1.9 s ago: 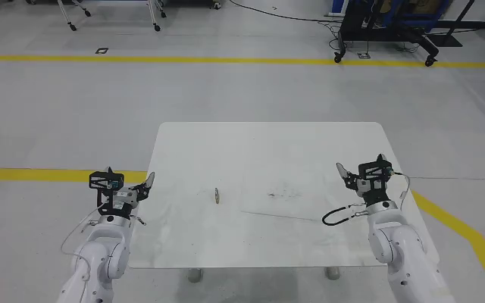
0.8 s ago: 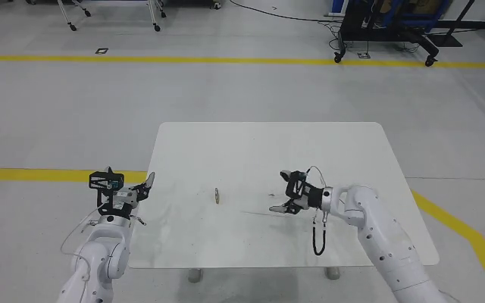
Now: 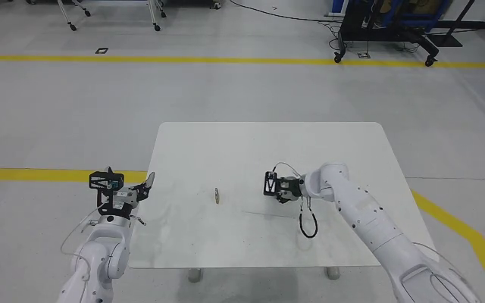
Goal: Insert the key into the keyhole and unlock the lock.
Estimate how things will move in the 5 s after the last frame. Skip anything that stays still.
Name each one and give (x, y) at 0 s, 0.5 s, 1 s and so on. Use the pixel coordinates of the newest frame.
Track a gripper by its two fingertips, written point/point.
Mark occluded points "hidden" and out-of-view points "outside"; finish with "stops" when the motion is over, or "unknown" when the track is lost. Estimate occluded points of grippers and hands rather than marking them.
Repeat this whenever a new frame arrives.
small silver key: hidden hidden hidden hidden hidden (272, 192) (280, 193) (273, 181) (267, 168) stops
robot's left gripper: (109, 169)/(158, 174) (110, 169)/(158, 174) (110, 169)/(158, 174) (178, 154)/(216, 185) (227, 160)/(251, 195) (229, 163)/(250, 196) (229, 156)/(253, 188) (211, 156)/(239, 185) (244, 154)/(254, 191) (266, 166)/(269, 183) (269, 170)/(270, 180)
robot's right gripper: (267, 194)/(267, 193) (267, 191)/(268, 190) (269, 195)/(269, 195) (269, 195)/(269, 195) (269, 194)/(269, 194) (270, 193)/(270, 192) (277, 192)/(277, 191) (275, 170)/(276, 170) (265, 159)/(265, 159) (268, 157)/(268, 157) (266, 161)/(266, 160)

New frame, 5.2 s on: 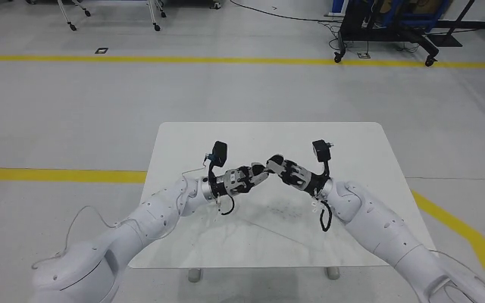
small silver key: (267, 169) (264, 169) (262, 168) (263, 176) (265, 177) (272, 171) (294, 157) stops
robot's left gripper: (269, 172)/(269, 174) (265, 170)/(265, 171) (260, 169)/(261, 170) (261, 178)/(261, 179) (262, 181)/(262, 181) (240, 167)/(244, 185) (218, 175)/(237, 214) (200, 173)/(231, 207) (175, 186)/(214, 209) (196, 183)/(228, 208) (211, 186)/(225, 197)
robot's right gripper: (266, 163)/(266, 163) (266, 166)/(266, 166) (269, 182)/(269, 158) (266, 194)/(269, 164) (263, 183)/(263, 183) (275, 171)/(275, 170) (294, 160)/(294, 160) stops

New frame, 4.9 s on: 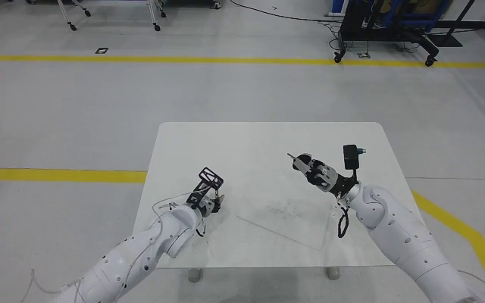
small silver key: (292, 156) (292, 156) (292, 156) (292, 156) (292, 156) (290, 154) (287, 152) (285, 150) (284, 147) (284, 143) (282, 140)
brass padlock: (217, 195) hidden (220, 198) (219, 200) (220, 200) (222, 197) (224, 194) (227, 191) (234, 178) (242, 163) (246, 166)
robot's left gripper: (209, 185)/(226, 198) (222, 194)/(222, 194) (221, 194)/(224, 198) (215, 194)/(224, 206) (219, 194)/(223, 200) (219, 197)/(219, 197) (225, 191)/(225, 191) (230, 184)/(231, 184) (239, 169)/(239, 169) (248, 150)/(248, 149) (251, 154)/(251, 153)
robot's right gripper: (293, 160)/(293, 160) (293, 160)/(293, 160) (293, 160)/(293, 160) (293, 160)/(293, 160) (293, 160)/(293, 160) (293, 160)/(293, 160) (293, 160)/(293, 160) (287, 159)/(287, 158) (287, 144)/(287, 144) stops

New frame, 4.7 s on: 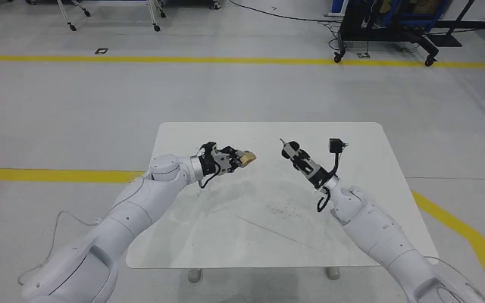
small silver key: (283, 142) (282, 139) (278, 155) (271, 178) (266, 185) (264, 184) (262, 184) (260, 182) (256, 175) (255, 171) (255, 170)
brass padlock: (245, 158) (247, 171) (250, 180) (252, 179) (253, 178) (253, 179) (254, 180) (253, 179) (250, 171) (249, 165) (248, 164)
robot's left gripper: (251, 154)/(251, 153) (252, 157)/(252, 157) (255, 187)/(255, 186) (257, 178)/(257, 177) (256, 173)/(256, 173) (256, 176)/(256, 176) (256, 178)/(256, 177) (258, 179)/(258, 178) (255, 170)/(255, 169) (253, 159)/(253, 159) (250, 155)/(250, 155)
robot's right gripper: (284, 145)/(284, 145) (283, 141)/(283, 141) (279, 166)/(279, 166) (272, 173)/(272, 173) (273, 192)/(273, 191) (262, 186)/(262, 185) (264, 184)/(264, 183) (261, 182)/(261, 182) (263, 201)/(260, 166) (258, 198)/(277, 153) (253, 202)/(272, 156)

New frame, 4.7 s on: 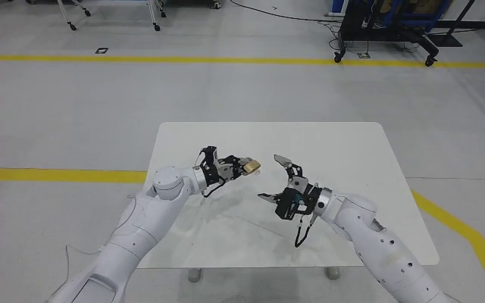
small silver key: (256, 171) (254, 170) (252, 168) (252, 166) (252, 167) (249, 170) (250, 168) (260, 167) (267, 179) (271, 193) (273, 198)
brass padlock: (249, 164) (248, 163) (246, 162) (246, 160) (245, 160) (243, 161) (245, 161) (251, 164) (258, 172) (267, 185) (270, 190)
robot's left gripper: (253, 161)/(253, 161) (246, 151)/(246, 151) (246, 154)/(246, 154) (246, 153)/(246, 153) (246, 154)/(246, 153) (245, 152)/(245, 152) (246, 154)/(246, 154) (249, 157)/(249, 156) (256, 165)/(256, 164) (271, 185)/(273, 184) (254, 185)/(278, 167)
robot's right gripper: (258, 198)/(276, 153) (245, 193)/(265, 159) (247, 173)/(250, 167) (253, 166)/(253, 166) (258, 165)/(259, 162) (248, 180)/(257, 164) (249, 169)/(250, 168) (259, 167)/(259, 167) (277, 184)/(297, 151) (276, 190)/(301, 149) (276, 190)/(301, 149)

